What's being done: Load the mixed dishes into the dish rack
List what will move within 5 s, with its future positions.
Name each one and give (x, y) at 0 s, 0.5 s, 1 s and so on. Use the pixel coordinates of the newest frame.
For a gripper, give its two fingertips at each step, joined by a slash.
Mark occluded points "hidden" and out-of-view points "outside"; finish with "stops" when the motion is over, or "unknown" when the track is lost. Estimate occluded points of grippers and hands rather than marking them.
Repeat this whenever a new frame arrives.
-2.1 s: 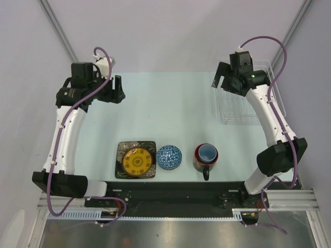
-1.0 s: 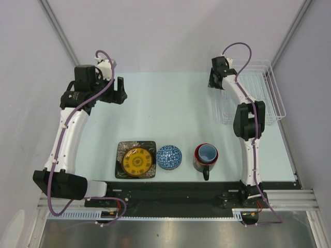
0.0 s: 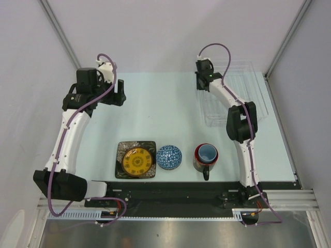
clear wire dish rack: (232, 94) (187, 101) (180, 102) (177, 102) (178, 102) (179, 105) (176, 108) (173, 109) stops
robot's left gripper: (110, 94)/(125, 97) (109, 95)/(124, 99) (117, 93)/(130, 96) (131, 77)/(143, 81) (133, 88)/(144, 92) (129, 105)/(140, 109) (124, 112)/(137, 116) (122, 116)/(135, 120) (115, 100)/(129, 105) (109, 103)/(124, 108) (108, 105)/(123, 110)
robot's right gripper: (202, 88)/(202, 88) (163, 114)/(164, 113) (160, 110)/(173, 99) (211, 97)/(228, 100) (213, 113)/(225, 117) (219, 106)/(223, 108) (211, 101)/(215, 102) (198, 96)/(213, 100) (188, 96)/(207, 95) (174, 151)/(189, 145) (174, 156)/(184, 152)

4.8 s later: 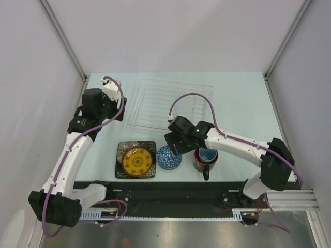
blue patterned bowl: (169, 157) (168, 158) (167, 158) (168, 155) (167, 157) (166, 159) (166, 160) (166, 160) (166, 160) (166, 160) (167, 137)
robot's right gripper: (173, 155)/(186, 150) (173, 157)/(181, 154) (178, 154)/(178, 154) (179, 152)/(180, 152) (177, 152)/(177, 152) (175, 155)/(177, 155) (176, 155)/(180, 153) (175, 154)/(182, 150) (177, 155)/(180, 152) (177, 153)/(177, 153) (178, 149)/(178, 148)

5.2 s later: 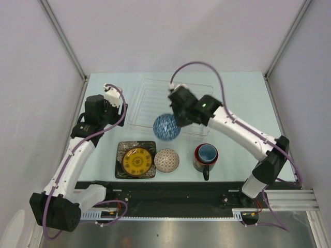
blue patterned bowl: (167, 127) (198, 93) (201, 94) (203, 100) (204, 100) (206, 103) stops
robot's left gripper: (109, 109)/(124, 115) (112, 101)/(127, 106) (112, 91)/(126, 94) (112, 91)/(126, 94) (115, 102)/(127, 105) (120, 113)/(132, 116) (120, 111)/(133, 115) (113, 105)/(127, 110) (112, 107)/(126, 112) (109, 108)/(124, 113) (108, 108)/(123, 113)
robot's right gripper: (180, 122)/(180, 122) (211, 91)/(211, 91) (215, 93)/(215, 93) (212, 96)/(212, 96) (213, 95)/(213, 95) (212, 99)/(212, 99) (204, 102)/(213, 98) (191, 99)/(210, 96) (175, 153)/(188, 149) (170, 163)/(182, 158) (171, 162)/(179, 160)

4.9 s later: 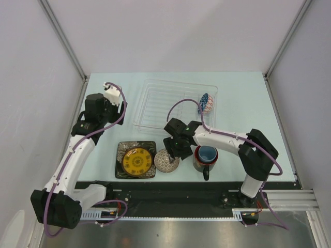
clear wire dish rack: (176, 109) (176, 109) (176, 109) (176, 109) (176, 109) (177, 109) (179, 109) (184, 109) stops
blue patterned bowl: (206, 103) (206, 103) (206, 103) (206, 103) (206, 103) (207, 102) (208, 101) (213, 96) stops
brown patterned bowl: (167, 161) (164, 162) (176, 127) (201, 114) (206, 118) (205, 119) (206, 114) (210, 113) (211, 115) (210, 119) (209, 120)
robot's left gripper: (108, 108)/(123, 113) (107, 108)/(122, 113) (109, 103)/(124, 108) (114, 91)/(129, 96) (115, 92)/(129, 96) (110, 97)/(123, 100) (118, 109)/(131, 113) (121, 108)/(134, 112) (130, 114)/(143, 119) (129, 113)/(142, 118) (121, 109)/(134, 113)
robot's right gripper: (171, 162)/(181, 159) (174, 161)/(174, 161) (185, 108)/(185, 108) (215, 111)/(215, 111) (218, 117)/(218, 117) (217, 116)/(217, 116) (218, 109)/(218, 109) (222, 109)/(222, 109) (219, 113)/(219, 113) (207, 121)/(219, 114) (181, 104)/(200, 100)

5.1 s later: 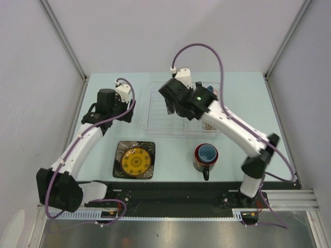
round yellow plate: (136, 161) (136, 161) (136, 161) (136, 161) (134, 162) (131, 162) (131, 163) (128, 165) (140, 144) (160, 105) (180, 84)
robot's left gripper: (120, 109)/(133, 114) (114, 132)/(124, 141) (115, 144)/(121, 154) (116, 147)/(121, 160) (119, 153)/(121, 166) (121, 151)/(122, 164) (122, 150)/(122, 163) (121, 146)/(123, 159) (106, 109)/(117, 119) (111, 108)/(122, 117) (113, 111)/(124, 120)
robot's right gripper: (177, 105)/(197, 102) (160, 159)/(172, 151) (143, 156)/(154, 149) (141, 158)/(151, 154) (141, 160)/(150, 156) (142, 160)/(148, 158) (141, 160)/(143, 159) (141, 158)/(141, 158) (148, 149)/(148, 149) (169, 106)/(169, 106) (199, 81)/(199, 81)

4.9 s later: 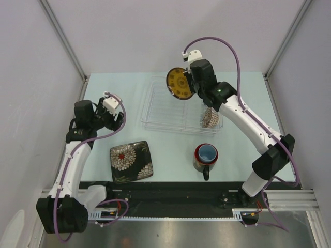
round yellow plate: (180, 84) hidden (194, 80) (194, 85) (194, 87) (195, 89) (194, 95) stops
robot's left gripper: (114, 110)/(124, 119) (113, 110)/(124, 119) (114, 111)/(124, 119) (114, 110)/(124, 118) (114, 110)/(125, 118) (113, 110)/(124, 118) (113, 110)/(124, 118) (112, 106)/(123, 115) (106, 107)/(118, 116) (88, 136)/(97, 147) (97, 152)/(104, 163)
robot's right gripper: (194, 81)/(194, 81) (206, 74)/(206, 74) (203, 81)/(203, 81) (202, 84)/(202, 84) (198, 84)/(198, 84) (200, 86)/(200, 86) (197, 94)/(198, 93) (195, 98)/(198, 93) (177, 109)/(192, 95) (153, 143)/(167, 135) (145, 157)/(155, 153)

